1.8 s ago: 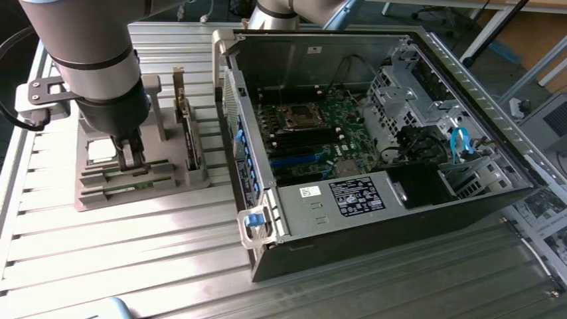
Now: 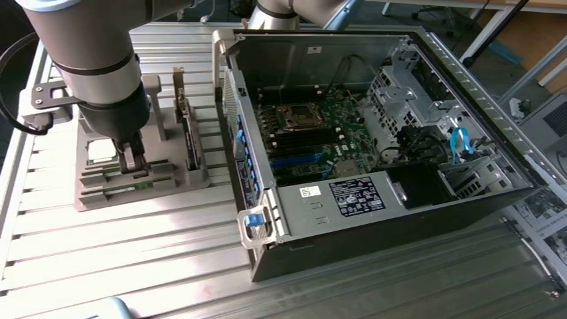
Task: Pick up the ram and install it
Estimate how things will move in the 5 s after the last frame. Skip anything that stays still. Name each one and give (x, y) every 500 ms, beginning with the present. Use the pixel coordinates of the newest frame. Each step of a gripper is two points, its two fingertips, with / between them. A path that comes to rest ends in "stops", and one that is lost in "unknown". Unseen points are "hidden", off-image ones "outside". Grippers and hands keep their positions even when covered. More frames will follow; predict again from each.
gripper: (138, 166)/(140, 176) (137, 166)/(139, 177) (137, 168)/(139, 178) (137, 169)/(139, 179) (137, 171)/(138, 182) (136, 173)/(138, 184) (136, 175)/(138, 186) (135, 178)/(137, 188) (134, 180)/(136, 190) stops

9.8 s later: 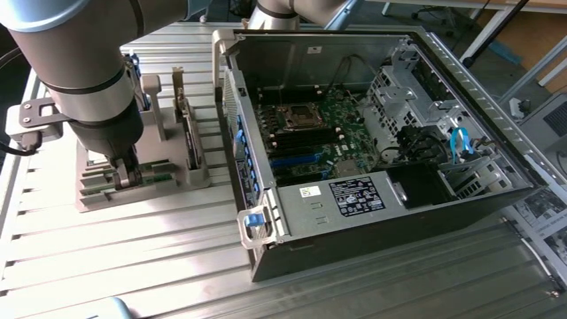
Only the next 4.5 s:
gripper: (133, 183)/(133, 185) (133, 183)/(133, 184) (133, 182)/(133, 184) (132, 181)/(133, 183) (132, 180)/(132, 182) (131, 179)/(131, 180) (130, 177)/(131, 179) (130, 175)/(130, 177) stops

